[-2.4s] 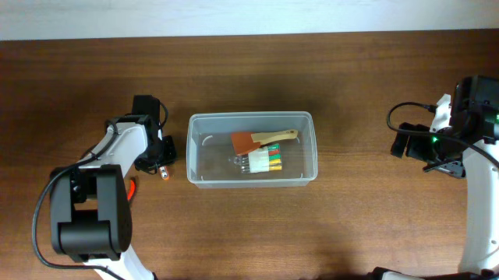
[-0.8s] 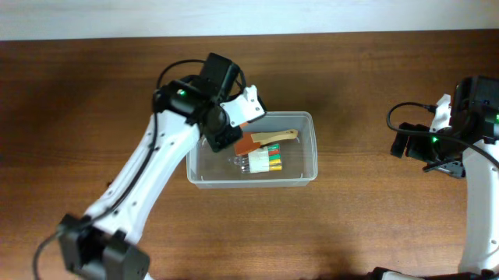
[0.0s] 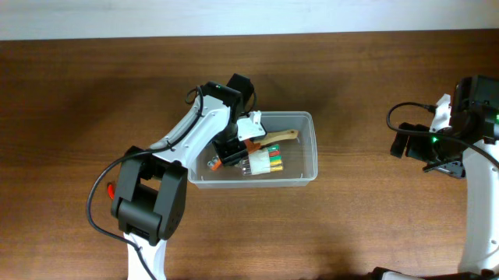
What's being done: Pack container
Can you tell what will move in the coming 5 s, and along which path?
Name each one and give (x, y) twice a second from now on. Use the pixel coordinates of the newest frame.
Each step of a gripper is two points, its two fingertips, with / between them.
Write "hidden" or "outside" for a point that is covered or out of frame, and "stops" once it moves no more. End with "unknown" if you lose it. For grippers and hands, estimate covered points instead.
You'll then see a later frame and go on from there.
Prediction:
red-handled pliers: (123, 198) hidden (123, 198) (123, 198) (123, 198) (123, 198) (122, 200) (125, 201) (128, 203) (129, 202) (154, 130)
robot's left gripper: (224, 145)/(234, 164) (175, 116)/(209, 140) (99, 155)/(147, 159) (118, 174)/(156, 170) (122, 191)/(158, 187) (120, 198)/(155, 192) (122, 196)/(153, 190) (133, 194)/(143, 193) (137, 194)/(139, 193) (136, 193)/(139, 193) (168, 121)/(171, 123)

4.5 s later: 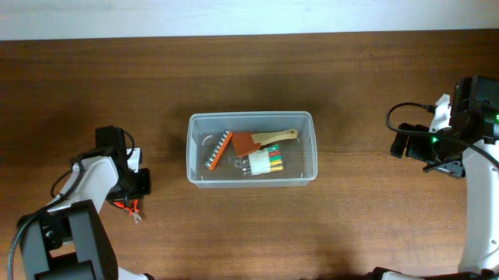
red-handled pliers: (129, 202) (154, 130) hidden hidden (235, 141) stops
robot's left gripper: (136, 193)/(139, 193) (168, 121)/(171, 123) (248, 137)/(249, 140) (246, 148)/(248, 161) (240, 119)/(252, 143) (137, 56)/(177, 72) (96, 71)/(141, 77) (100, 128)/(147, 132) (100, 157)/(148, 158) (109, 175)/(154, 176) (118, 201)/(160, 203)
robot's right gripper: (392, 149)/(433, 164) (392, 150)/(433, 164) (392, 149)/(433, 164) (392, 149)/(433, 164) (392, 149)/(433, 163) (363, 56)/(407, 52) (379, 57)/(428, 54) (383, 132)/(432, 133) (374, 180)/(419, 182) (372, 188)/(417, 189) (368, 189)/(414, 188)

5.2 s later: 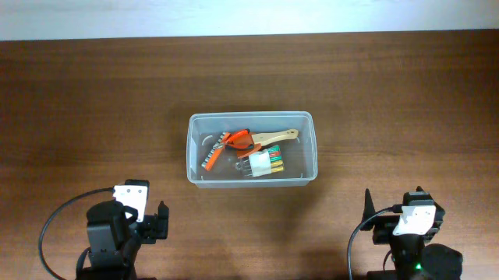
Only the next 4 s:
robot's left gripper: (118, 202)/(160, 204) (118, 202)/(160, 204) (118, 202)/(160, 204) (118, 202)/(160, 204) (127, 194)/(170, 200) (127, 167)/(173, 172) (126, 178)/(168, 178) stops
robot's right gripper: (368, 189)/(415, 187) (359, 170)/(402, 170) (354, 171)/(396, 169) stops

